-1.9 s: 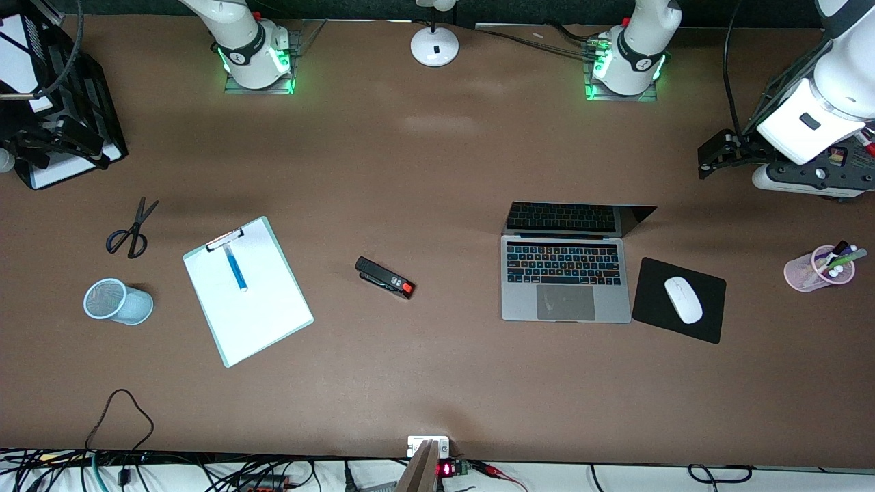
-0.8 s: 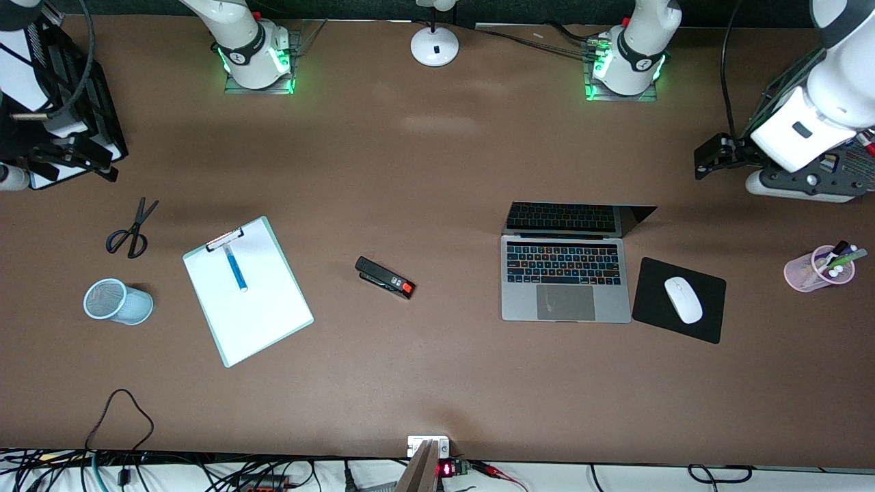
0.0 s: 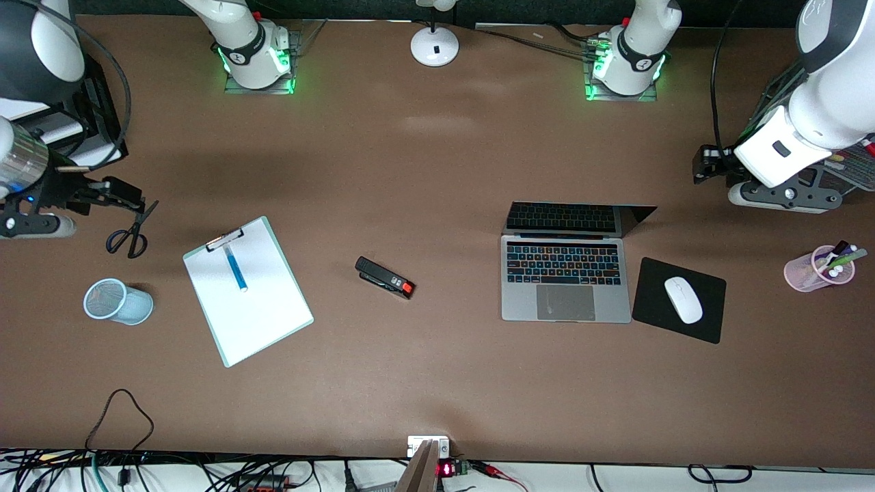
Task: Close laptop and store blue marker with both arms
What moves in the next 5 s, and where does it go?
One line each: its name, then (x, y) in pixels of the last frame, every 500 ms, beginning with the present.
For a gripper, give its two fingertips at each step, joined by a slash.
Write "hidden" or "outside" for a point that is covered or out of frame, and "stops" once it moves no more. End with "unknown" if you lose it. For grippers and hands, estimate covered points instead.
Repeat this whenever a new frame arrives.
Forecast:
robot's left gripper: (694, 178)/(726, 182) (707, 176)/(708, 176) (662, 165)/(662, 165) (596, 164)/(596, 164) (577, 167)/(578, 167) (577, 186)/(578, 186) (584, 213)/(585, 213) (597, 233)/(598, 233) (592, 255)/(592, 255) (595, 280)/(595, 280) (592, 296)/(592, 296)
robot's right gripper: (93, 214)/(143, 212) (106, 227)/(154, 224) (133, 248)/(178, 241) (156, 266)/(198, 253) (176, 283)/(210, 265) (201, 286)/(227, 271) (218, 290)/(240, 277) (227, 290)/(245, 278) (232, 290)/(246, 281) (238, 290)/(248, 283) (241, 289)/(247, 285)

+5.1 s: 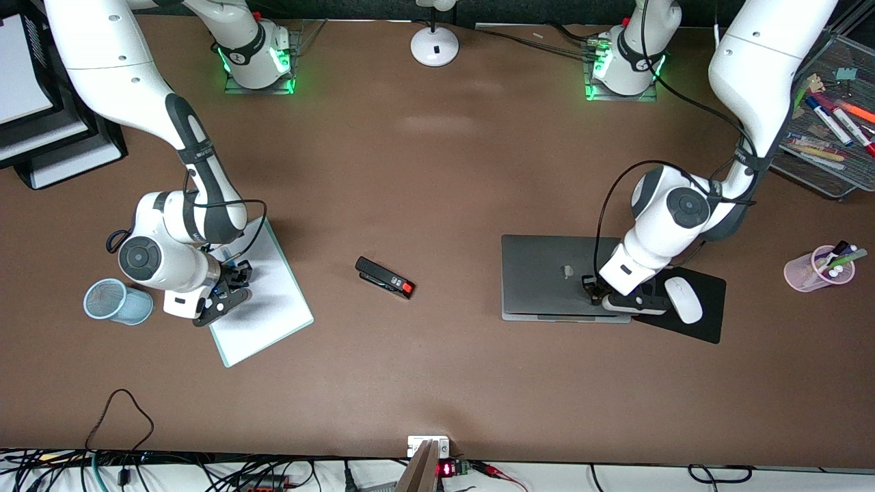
blue marker: (235, 267) (227, 268) (191, 262) (142, 259) (112, 270) (85, 284) (76, 287) (71, 292) (75, 290) (90, 291) (103, 292)
robot's left gripper: (593, 301)/(593, 301) (584, 304)/(585, 304) (585, 310)/(586, 310) (602, 303)/(603, 304) (626, 262)/(634, 262) (627, 239)/(666, 244) (644, 221)/(696, 232) (675, 219)/(730, 229) (706, 186)/(763, 191) (717, 162)/(776, 166) (710, 156)/(767, 161)
robot's right gripper: (241, 290)/(246, 286) (232, 295)/(239, 292) (198, 289)/(205, 285) (153, 282)/(160, 277) (117, 290)/(123, 283) (88, 295)/(93, 287) (85, 295)/(90, 287) (75, 300)/(80, 292) (76, 296)/(81, 289) (90, 298)/(95, 290) (107, 298)/(111, 291)

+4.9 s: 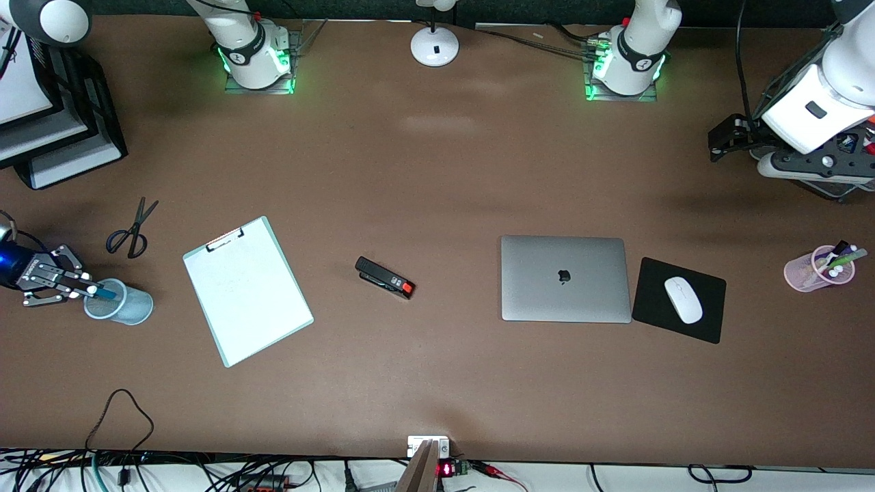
blue marker: (103, 292) (103, 292) (107, 299) (111, 308) stops
robot's left gripper: (713, 157)/(771, 161) (706, 156)/(764, 161) (706, 156)/(764, 161) (699, 165)/(757, 171) stops
robot's right gripper: (104, 298)/(108, 291) (106, 297)/(110, 290) (103, 300)/(111, 286) (87, 311)/(108, 273) (80, 308)/(97, 268) (78, 304)/(97, 266) (94, 295)/(124, 262) (105, 268)/(146, 249) (113, 223)/(161, 215) (92, 183)/(143, 183) (73, 168)/(126, 170)

